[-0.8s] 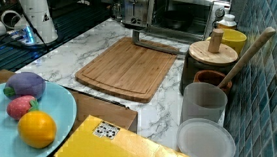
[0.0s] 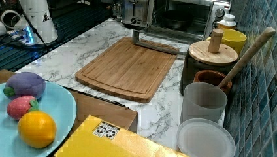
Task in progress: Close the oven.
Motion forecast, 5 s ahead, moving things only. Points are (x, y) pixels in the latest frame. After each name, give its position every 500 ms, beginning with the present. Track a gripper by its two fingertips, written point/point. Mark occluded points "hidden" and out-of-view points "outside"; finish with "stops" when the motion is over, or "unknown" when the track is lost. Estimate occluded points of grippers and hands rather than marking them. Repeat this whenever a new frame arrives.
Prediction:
glass toaster oven door: (168, 38) (168, 38) (168, 38) (168, 38) (168, 38) (168, 38) (168, 38) (168, 38) (168, 38) (168, 38) (170, 33)
black robot gripper: outside outside (149, 18)/(153, 18) (149, 27)/(152, 27) (151, 34)/(154, 34) (153, 40)/(157, 40) (156, 46)/(159, 47) (156, 46)/(159, 46) (156, 45)/(159, 45) (155, 45)/(159, 45) (159, 35)/(162, 36)

